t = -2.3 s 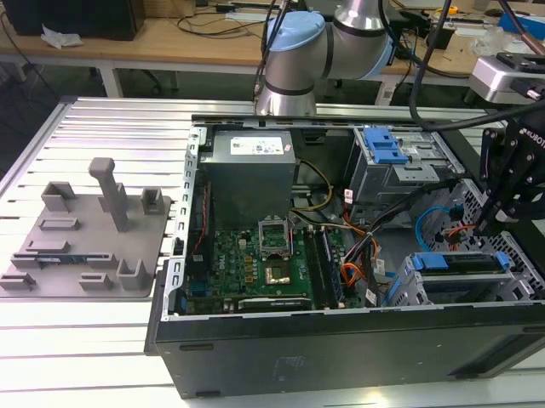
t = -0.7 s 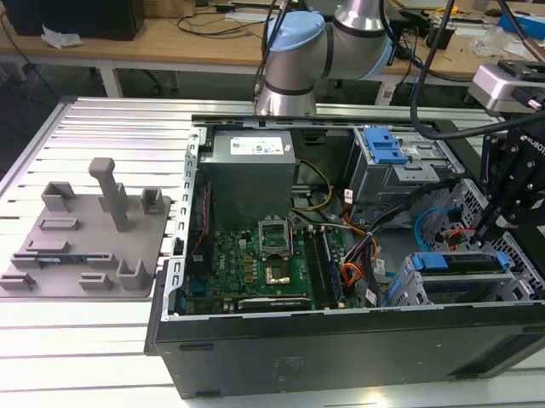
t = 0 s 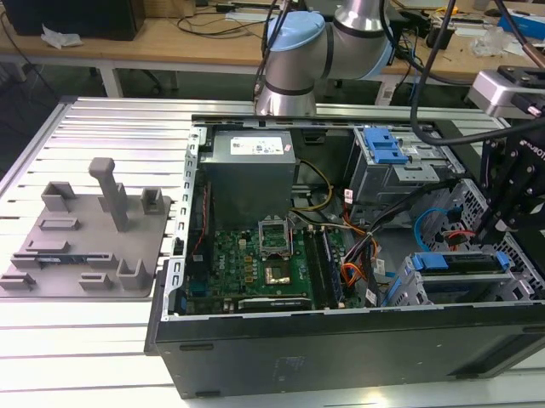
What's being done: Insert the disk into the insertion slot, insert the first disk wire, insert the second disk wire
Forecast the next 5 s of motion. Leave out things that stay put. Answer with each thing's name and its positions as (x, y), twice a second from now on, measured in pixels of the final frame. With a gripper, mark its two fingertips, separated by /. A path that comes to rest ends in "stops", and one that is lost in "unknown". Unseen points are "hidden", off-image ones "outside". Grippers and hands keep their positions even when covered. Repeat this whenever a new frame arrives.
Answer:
gripper: (488, 233)/(491, 237) (488, 235)/(491, 239) (488, 236)/(491, 240) (488, 236)/(491, 241) (488, 237)/(491, 241) (488, 238)/(491, 242) (487, 239)/(491, 244) (487, 241)/(490, 245) stops

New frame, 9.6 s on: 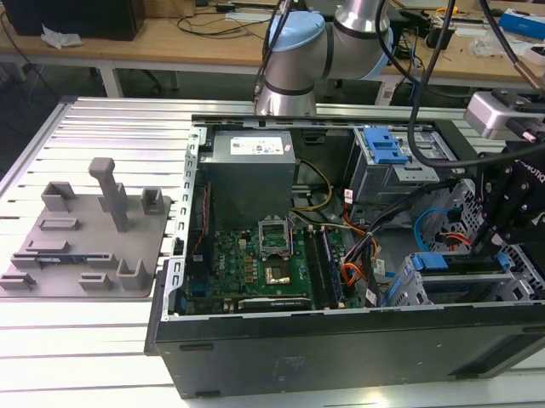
gripper: (485, 246)/(488, 250) (484, 247)/(487, 251) (483, 248)/(486, 252) (482, 250)/(485, 255) (479, 246)/(488, 259) (482, 229)/(502, 255) (487, 220)/(508, 245) (487, 220)/(508, 245) (487, 220)/(508, 245) (487, 219)/(508, 245) (486, 215)/(508, 238)

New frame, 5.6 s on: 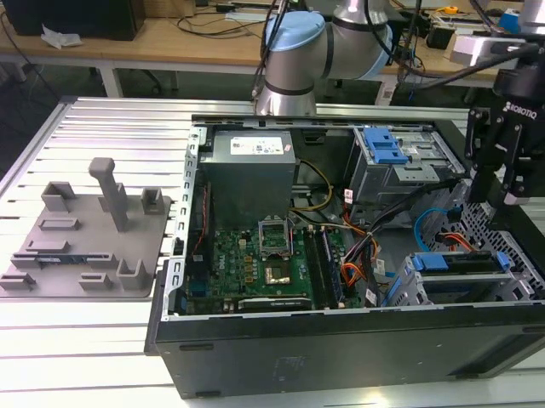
gripper: (479, 201)/(501, 219) (470, 202)/(491, 218) (456, 201)/(477, 218) (454, 203)/(475, 219) (450, 209)/(463, 219) (452, 210)/(465, 220) (452, 210)/(465, 220) (451, 212)/(463, 222) (451, 212)/(463, 222) (455, 214)/(464, 221) (459, 217)/(463, 220)

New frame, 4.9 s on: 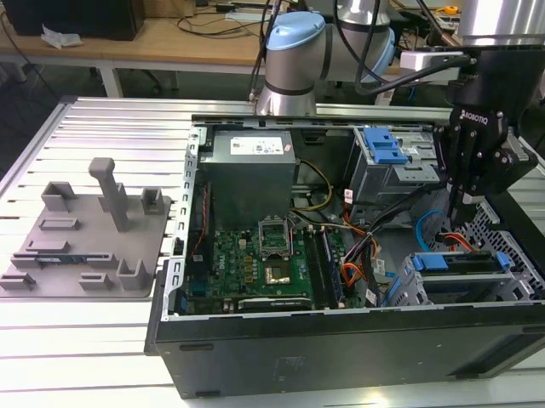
gripper: (459, 217)/(463, 220) (458, 218)/(462, 222) (456, 220)/(459, 223) (455, 221)/(458, 224) (458, 227)/(461, 230) (459, 227)/(462, 231) (457, 222)/(460, 226) (466, 228)/(469, 232) (467, 230)/(470, 234) (465, 230)/(468, 234) (462, 232)/(464, 236)

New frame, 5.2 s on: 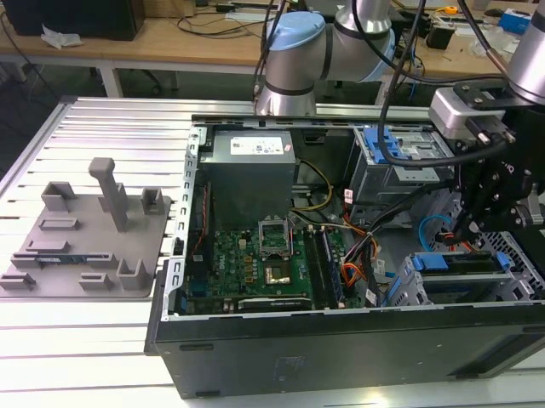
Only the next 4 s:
gripper: (463, 232)/(466, 236) (468, 237)/(470, 241) (470, 240)/(472, 245) (471, 243)/(474, 247) (471, 244)/(474, 249) stops

